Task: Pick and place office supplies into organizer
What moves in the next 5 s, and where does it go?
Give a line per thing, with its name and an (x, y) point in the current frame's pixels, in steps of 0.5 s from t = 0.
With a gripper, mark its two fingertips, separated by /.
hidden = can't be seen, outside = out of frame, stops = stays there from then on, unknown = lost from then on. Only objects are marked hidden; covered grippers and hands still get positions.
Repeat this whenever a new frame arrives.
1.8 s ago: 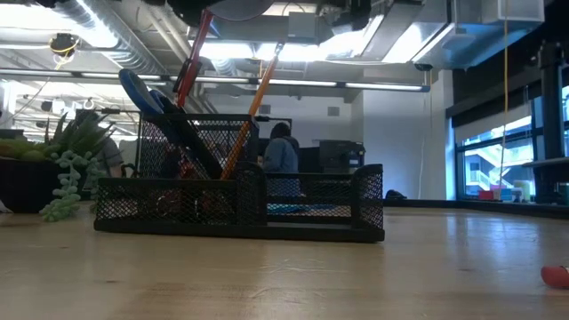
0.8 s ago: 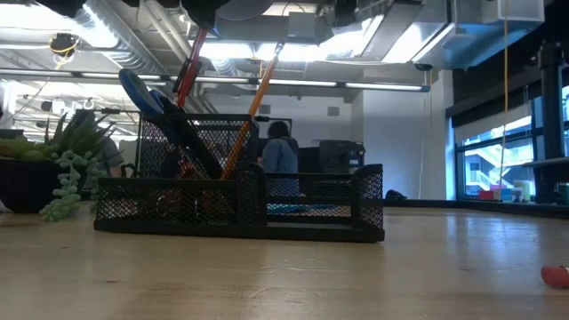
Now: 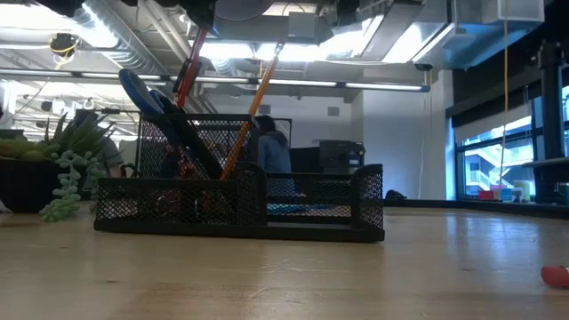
black mesh desk organizer: (238, 188) (238, 188) (238, 188) (238, 188) (238, 188) (238, 188) (238, 188) (212, 185) (206, 184) stops
black binder clip: hidden hidden hidden hidden hidden (149, 3) (148, 43) (168, 106) (167, 115) (163, 118) (161, 128)
robot's left gripper: outside outside outside outside outside outside (140, 54)/(137, 52) (155, 115)/(154, 115) (152, 115)/(150, 114) (152, 117)/(150, 117) (154, 121)/(150, 120)
robot's right gripper: outside outside outside outside (273, 17)/(281, 41) outside/(318, 27) outside/(317, 29) outside/(317, 29) outside/(317, 29) outside/(317, 40) outside/(317, 41)

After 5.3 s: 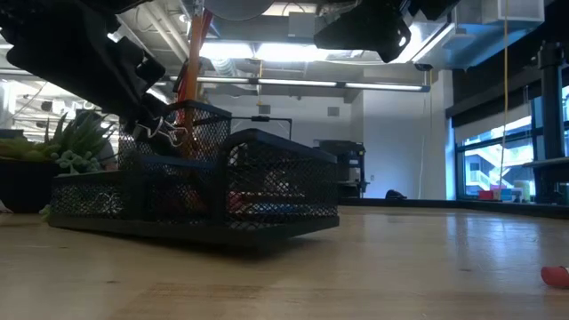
black mesh desk organizer: (200, 185) (190, 178) (189, 187) stops
black binder clip: (161, 135) (146, 137) (153, 108) (140, 101) (125, 136) (121, 158) (124, 167) (122, 194) (122, 202) stops
robot's left gripper: (144, 122)/(139, 120) (142, 138)/(138, 137) (152, 103)/(150, 103) (132, 96)/(131, 96) (117, 123)/(117, 123) (124, 154)/(124, 154) (125, 158)/(120, 159) (105, 162)/(93, 161) (18, 115)/outside outside outside
robot's right gripper: outside/(317, 41) outside/(317, 41) outside/(317, 41) (329, 0)/(319, 44) outside/(318, 44) outside/(318, 44) outside/(318, 44) outside/(318, 44) (335, 14)/(323, 54) (339, 21)/(326, 59) (331, 25)/(326, 63)

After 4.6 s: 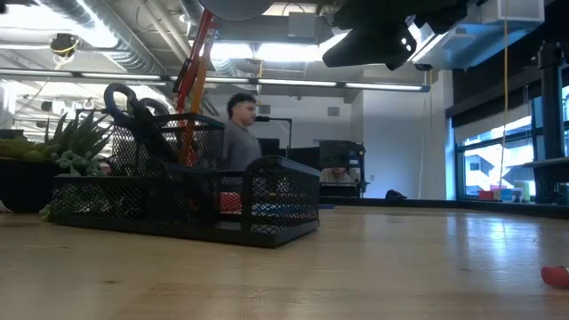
robot's right gripper: (339, 22)/(326, 59) (327, 29)/(324, 65) (306, 52)/(311, 79) (297, 64)/(307, 88) stops

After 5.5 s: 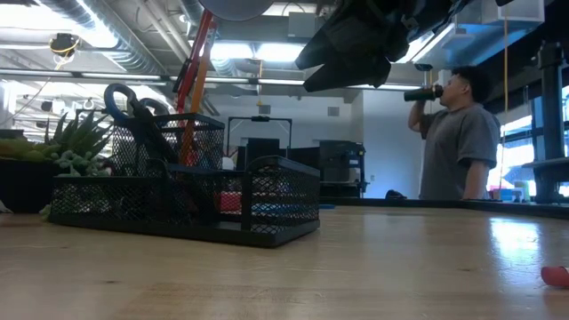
black binder clip: hidden hidden hidden hidden hidden hidden (71, 74) (123, 113) (140, 152) (143, 185) (140, 199)
robot's left gripper: outside outside outside outside outside outside (60, 62)/(59, 62) (124, 98)/(124, 98) (137, 159)/(137, 159) (135, 167)/(135, 169) (108, 146)/(106, 147)
robot's right gripper: (298, 65)/(306, 87) (298, 65)/(306, 87) (299, 65)/(306, 87) (299, 65)/(306, 87) (299, 65)/(306, 87) (299, 65)/(306, 87) (299, 65)/(306, 87) (299, 66)/(306, 86) (305, 75)/(310, 92) stops

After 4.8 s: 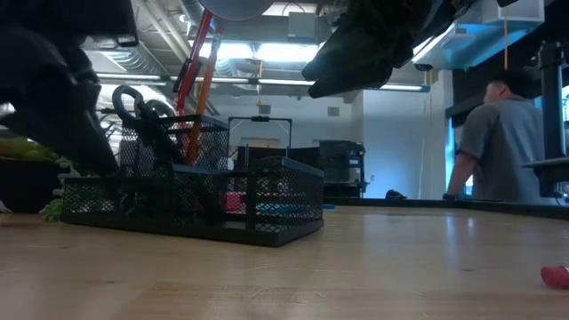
black mesh desk organizer: (196, 191) (196, 191) (196, 191) (196, 191) (202, 191) (212, 190) (238, 189) (280, 190) (304, 190) stops
black binder clip: (131, 203) (131, 203) (131, 203) (131, 203) (137, 203) (147, 204) (172, 204) (216, 205) (242, 206) stops
black binder clip: (140, 199) (140, 199) (140, 199) (140, 199) (146, 200) (156, 200) (182, 201) (226, 203) (251, 204) stops
robot's left gripper: (118, 173)/(116, 176) (107, 74)/(104, 72) (115, 38)/(112, 37) (115, 39)/(113, 37) (115, 39)/(113, 37) (115, 39)/(113, 38) (115, 39)/(113, 38) (111, 43)/(109, 41) stops
robot's right gripper: (306, 77)/(311, 93) (297, 37)/(298, 72) (295, 95)/(301, 118) (278, 169)/(288, 169) (285, 181)/(295, 179) (292, 198)/(297, 196) (329, 206)/(329, 205) (369, 210)/(369, 210) (377, 216)/(371, 210) (377, 210)/(366, 200) (373, 148)/(363, 144)

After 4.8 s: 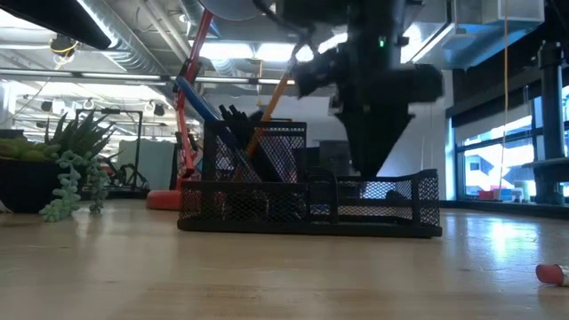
robot's left gripper: (107, 45)/(105, 44) (107, 45)/(105, 44) (107, 45)/(105, 44) (107, 45)/(105, 44) (83, 61)/(79, 60) (66, 66)/(61, 65) (49, 60)/(42, 59) stops
robot's right gripper: (369, 179)/(359, 172) (369, 72)/(361, 77) outside outside outside outside outside/(558, 236) outside/(560, 239) outside outside outside

